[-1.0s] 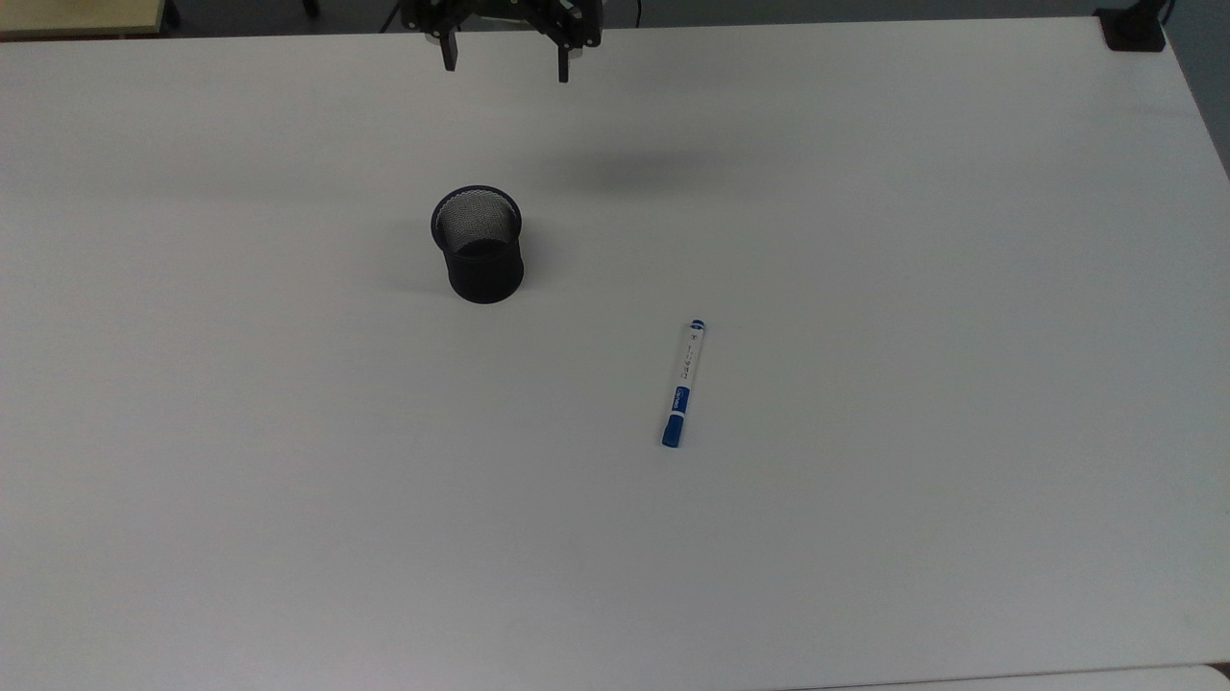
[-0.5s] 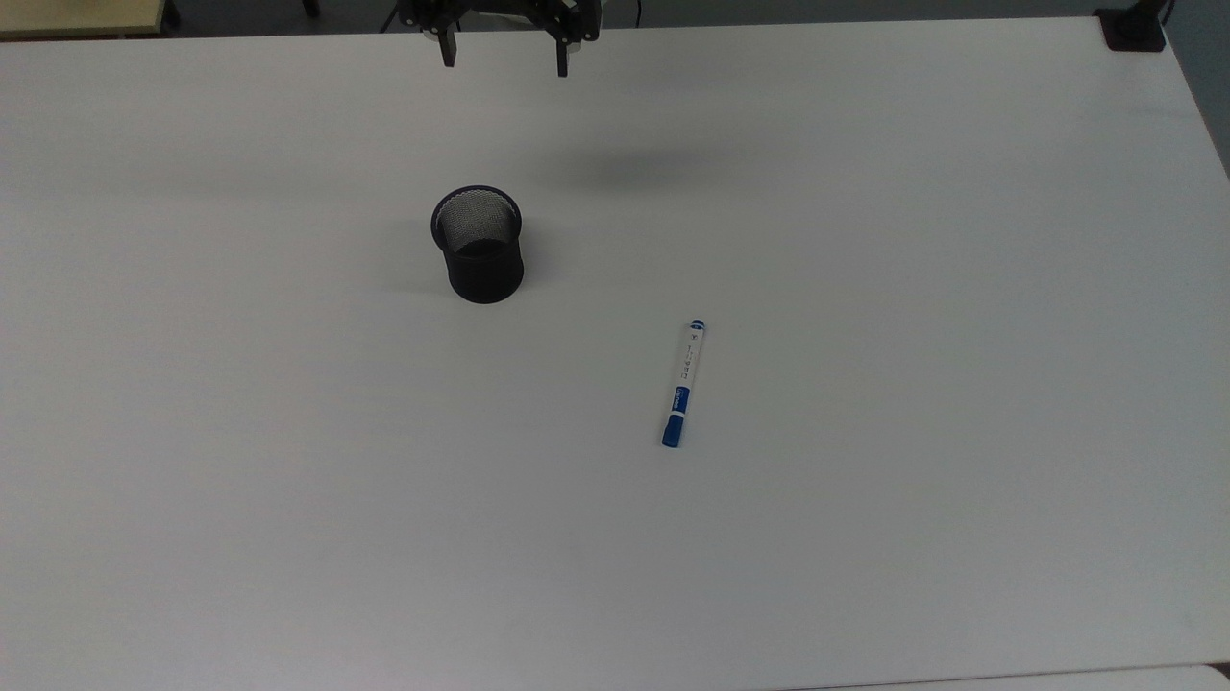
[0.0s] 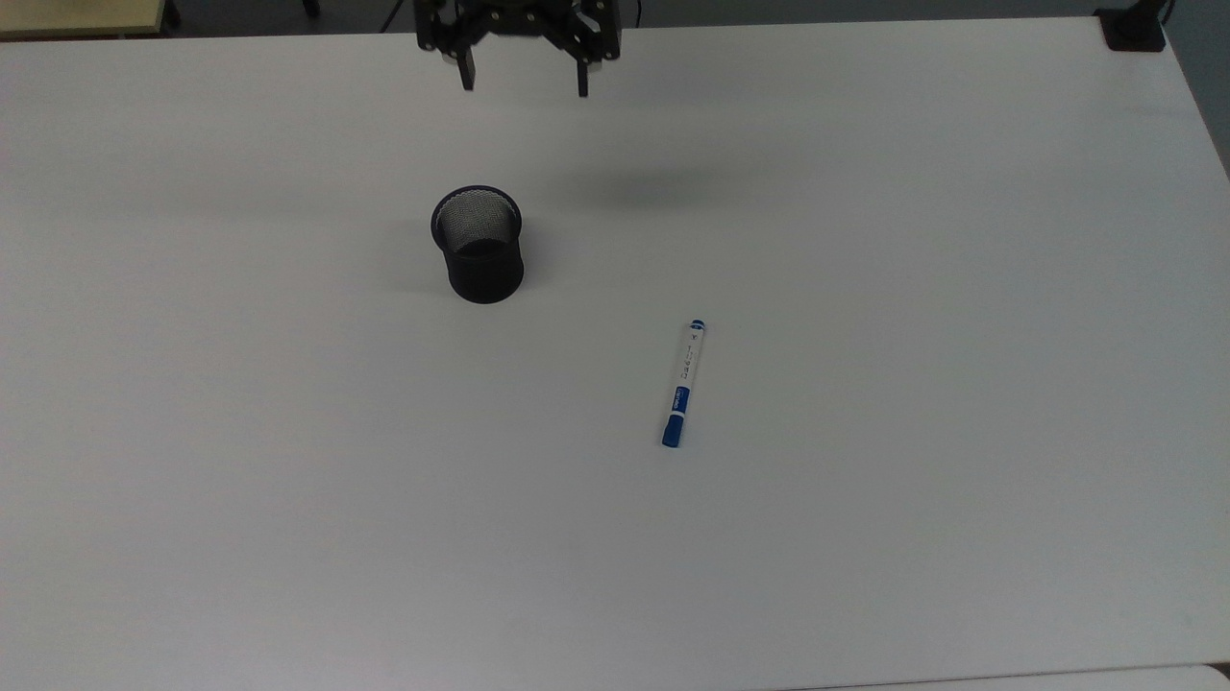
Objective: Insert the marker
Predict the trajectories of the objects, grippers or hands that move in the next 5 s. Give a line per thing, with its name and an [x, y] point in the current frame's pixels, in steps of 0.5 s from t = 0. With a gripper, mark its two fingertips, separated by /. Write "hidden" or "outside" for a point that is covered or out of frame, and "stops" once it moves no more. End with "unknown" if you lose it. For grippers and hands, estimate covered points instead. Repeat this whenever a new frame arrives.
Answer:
blue and white marker: [684, 384] [684, 384] [684, 384] [684, 384] [684, 383] [670, 380] [654, 375] [591, 335] [488, 253] [454, 218] [461, 225]
black two-finger gripper: [469, 88]/[582, 96] [555, 225]/[663, 238] [614, 313]/[708, 330] [621, 373]/[694, 390] [626, 399]/[687, 415] [640, 417]/[668, 424] [630, 414]/[652, 420] [564, 373]/[589, 380] [459, 289]/[484, 295] [426, 253]/[451, 258] [439, 259]/[462, 261]

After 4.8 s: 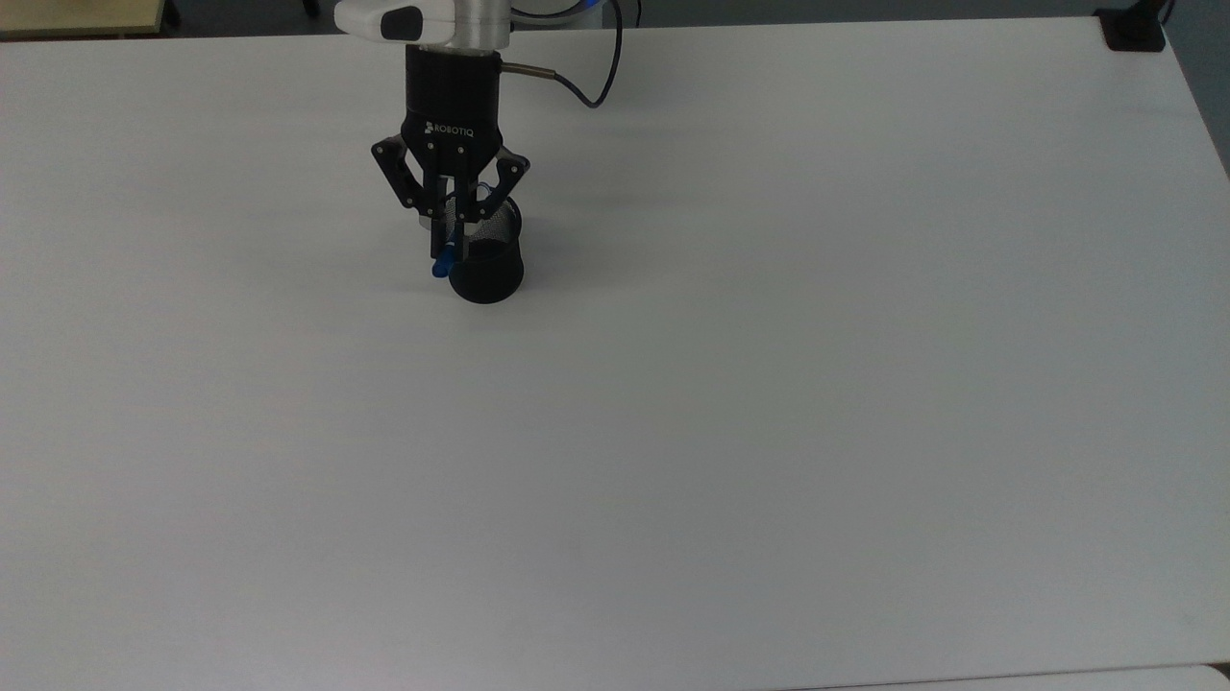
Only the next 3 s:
blue and white marker: [459, 223] [465, 229] [471, 238] [477, 250] stops
black two-finger gripper: [436, 257]/[459, 259] [443, 263]/[466, 265] [440, 265]/[473, 268] [415, 256]/[488, 264] [427, 230]/[535, 250] [490, 142]/[603, 163] [467, 59]/[586, 71]

